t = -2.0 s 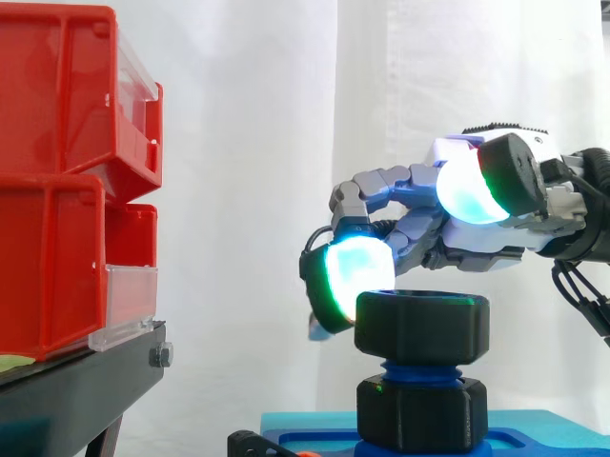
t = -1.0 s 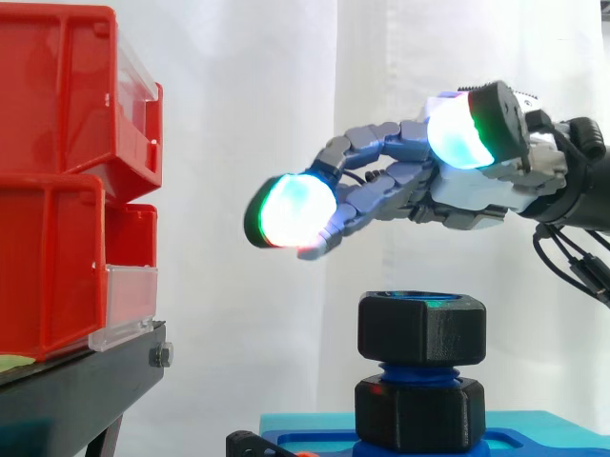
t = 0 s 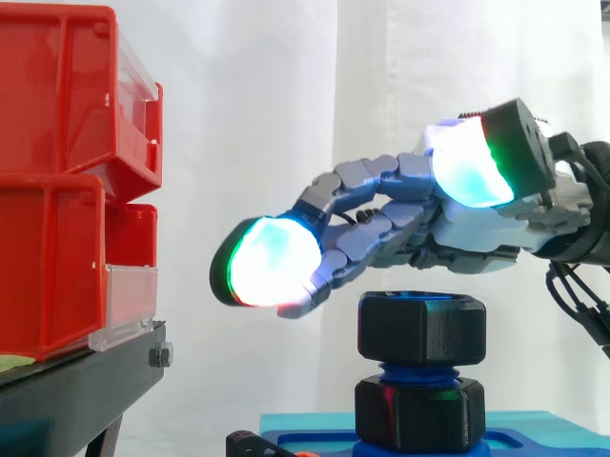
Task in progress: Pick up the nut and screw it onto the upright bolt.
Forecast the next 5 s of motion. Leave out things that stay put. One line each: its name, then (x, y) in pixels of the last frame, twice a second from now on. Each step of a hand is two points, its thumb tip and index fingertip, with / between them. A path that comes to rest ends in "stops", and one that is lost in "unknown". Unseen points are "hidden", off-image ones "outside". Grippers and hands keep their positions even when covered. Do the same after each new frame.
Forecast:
five-fingered robot hand: (475, 163)/(257, 288) (482, 193)/(276, 323) (482, 199)/(298, 334) (480, 205)/(323, 340) (476, 217)/(359, 342) (468, 214)/(390, 332) (471, 171)/(302, 288) (481, 145)/(260, 273) (486, 172)/(284, 308) (487, 193)/(307, 324) (485, 208)/(332, 328)

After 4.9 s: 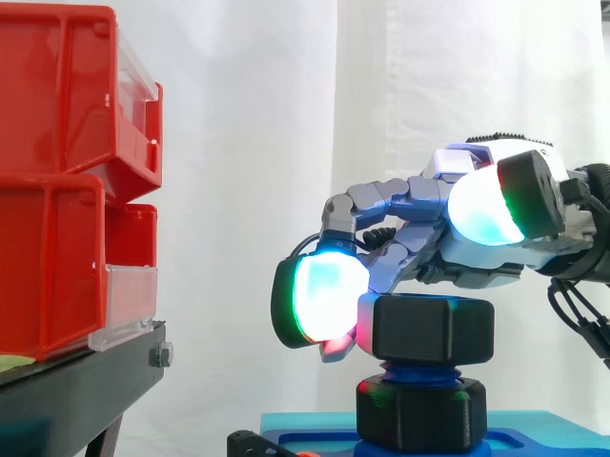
five-fingered robot hand: (485, 207)/(325, 328) (482, 214)/(360, 332) (479, 213)/(395, 325) (471, 188)/(346, 287) (468, 153)/(280, 244) (472, 156)/(259, 261) (483, 203)/(282, 326) (488, 228)/(309, 355) (483, 226)/(329, 349) (478, 227)/(365, 345) (477, 226)/(374, 338)

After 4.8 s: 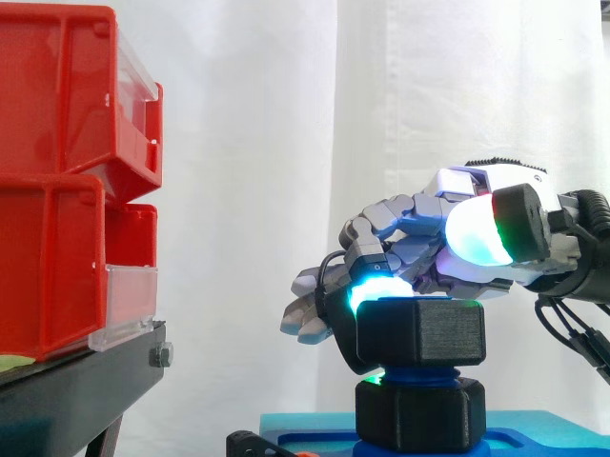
five-fingered robot hand: (478, 232)/(394, 350) (476, 216)/(345, 318) (474, 200)/(295, 287) (472, 215)/(317, 319) (470, 230)/(338, 351) (469, 234)/(343, 352) (469, 236)/(343, 345) (468, 237)/(344, 338) (470, 233)/(280, 307) (472, 243)/(295, 352) (473, 245)/(326, 364)

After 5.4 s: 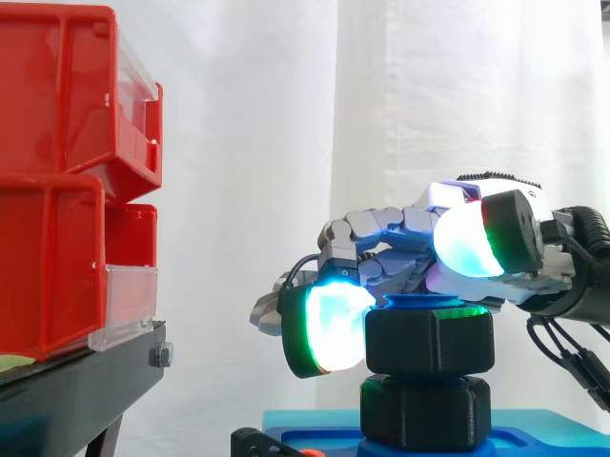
five-fingered robot hand: (468, 241)/(340, 357) (469, 254)/(376, 363) (468, 259)/(412, 365) (468, 254)/(367, 353) (466, 240)/(280, 316) (471, 238)/(265, 327) (478, 251)/(288, 356) (474, 240)/(314, 344) (471, 235)/(330, 337) (470, 244)/(352, 343) (469, 237)/(348, 332)

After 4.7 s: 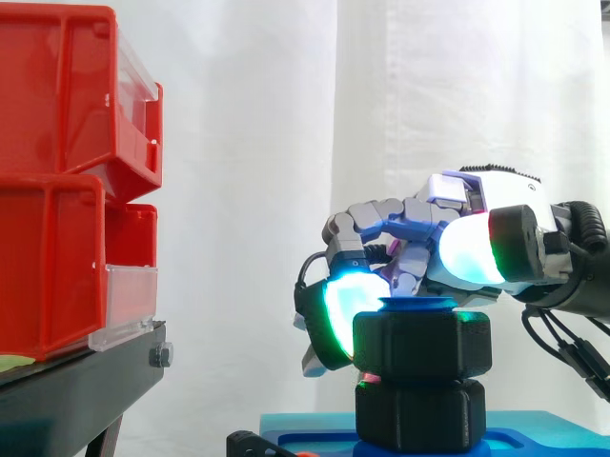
five-fingered robot hand: (471, 251)/(367, 348) (468, 228)/(336, 322) (465, 204)/(304, 296) (464, 187)/(279, 282) (473, 203)/(283, 323) (485, 239)/(315, 369) (473, 238)/(337, 353) (467, 229)/(373, 339) (465, 217)/(364, 336) (475, 195)/(318, 313) (486, 178)/(275, 294)

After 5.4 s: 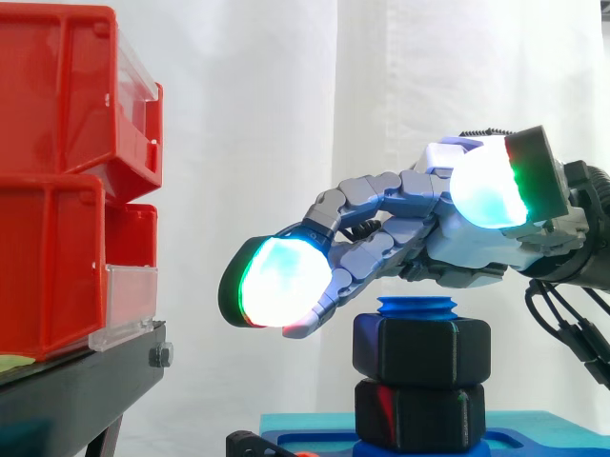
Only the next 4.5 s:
five-fingered robot hand: (489, 185)/(272, 311) (487, 190)/(280, 317) (485, 195)/(289, 323) (490, 212)/(293, 343) (496, 231)/(296, 367) (495, 237)/(296, 368) (492, 259)/(326, 373) (488, 277)/(356, 376) (481, 275)/(389, 373) (478, 238)/(399, 341)

